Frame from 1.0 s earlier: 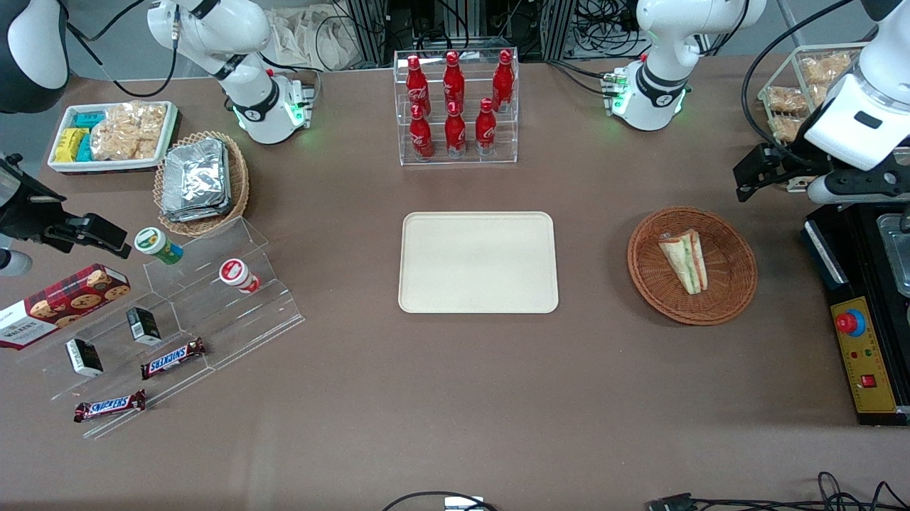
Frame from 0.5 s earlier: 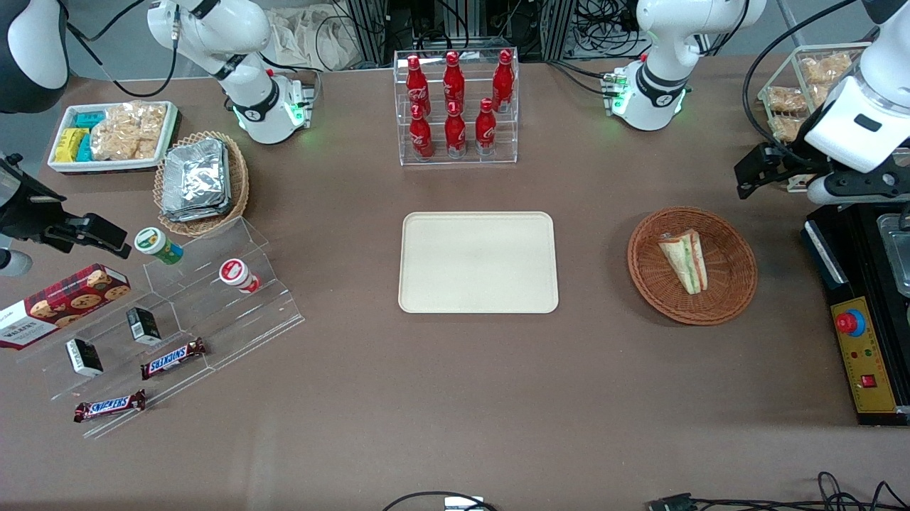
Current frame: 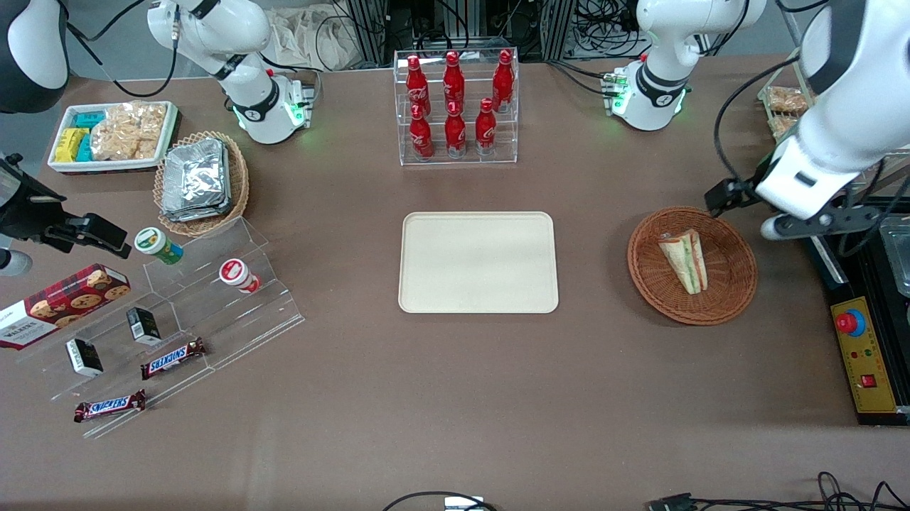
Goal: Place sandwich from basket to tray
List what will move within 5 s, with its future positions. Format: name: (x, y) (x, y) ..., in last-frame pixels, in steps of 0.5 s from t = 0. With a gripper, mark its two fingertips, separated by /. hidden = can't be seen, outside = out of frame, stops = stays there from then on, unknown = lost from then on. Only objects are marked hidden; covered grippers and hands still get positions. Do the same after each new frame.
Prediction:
triangular sandwich: (685, 261) (685, 261) (685, 261) (685, 261) (685, 261) (700, 252) (727, 229) (674, 219) (570, 232) (548, 257) (538, 267)
gripper: (712, 215)/(767, 208) (676, 241)/(718, 231) (681, 250)/(720, 239) (674, 262)/(709, 251) (678, 261)/(697, 256) (689, 258)/(696, 256) (756, 214)/(764, 212) (665, 207)/(674, 207) (567, 213)/(575, 213) (538, 244)/(544, 244) (534, 258)/(540, 258)

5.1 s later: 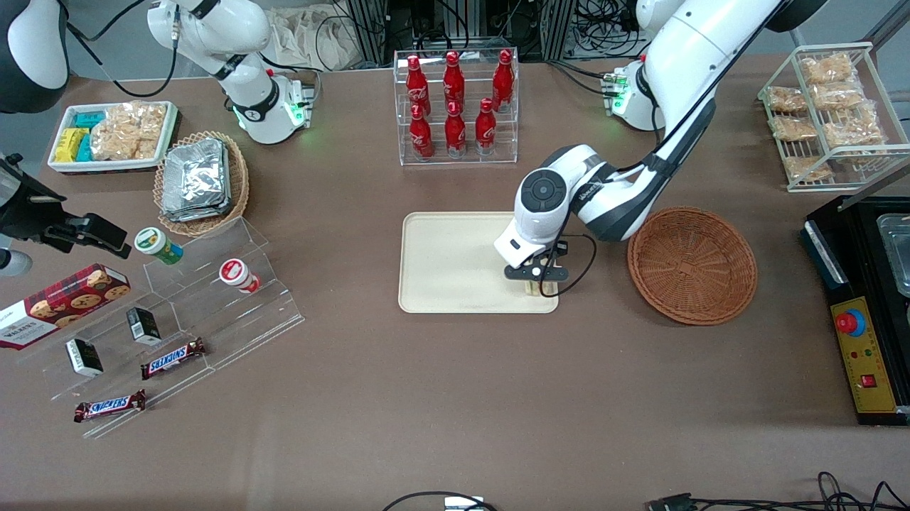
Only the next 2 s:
gripper: (532, 259)/(538, 259) (527, 261)/(534, 261) (524, 261)/(557, 260) (551, 242)/(599, 237) (680, 227)/(737, 225)

